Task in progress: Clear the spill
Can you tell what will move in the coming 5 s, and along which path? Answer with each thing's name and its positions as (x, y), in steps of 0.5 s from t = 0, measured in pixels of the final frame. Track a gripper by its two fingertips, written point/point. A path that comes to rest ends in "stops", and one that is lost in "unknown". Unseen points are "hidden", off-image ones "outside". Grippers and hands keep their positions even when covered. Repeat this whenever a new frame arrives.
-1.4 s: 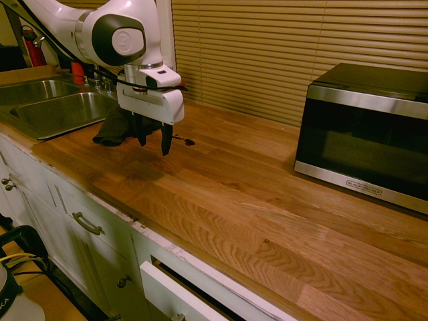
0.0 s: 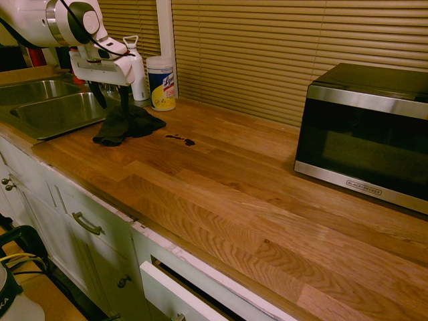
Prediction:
dark cloth: (128, 125) (128, 125) (128, 125) (129, 124) (132, 126) (149, 129) (172, 134) (186, 138) (182, 136) (166, 133) (133, 128)
robot gripper: (105, 108)/(126, 114) (110, 112)/(127, 116) (115, 115)/(128, 119) (119, 118)/(130, 121) (130, 120)/(138, 122) (151, 123)/(159, 126) (176, 128)/(184, 131) (188, 131)/(197, 133) (176, 127)/(185, 130) (154, 124)/(163, 126) (121, 120)/(130, 123)

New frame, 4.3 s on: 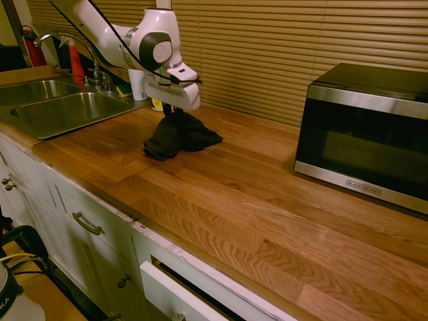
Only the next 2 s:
dark cloth: (181, 135) (148, 130) (126, 126) (121, 124) (121, 124)
robot gripper: (170, 125)/(179, 128) (137, 122)/(146, 124) (114, 119)/(123, 122) (109, 118)/(119, 120) (108, 118)/(119, 120)

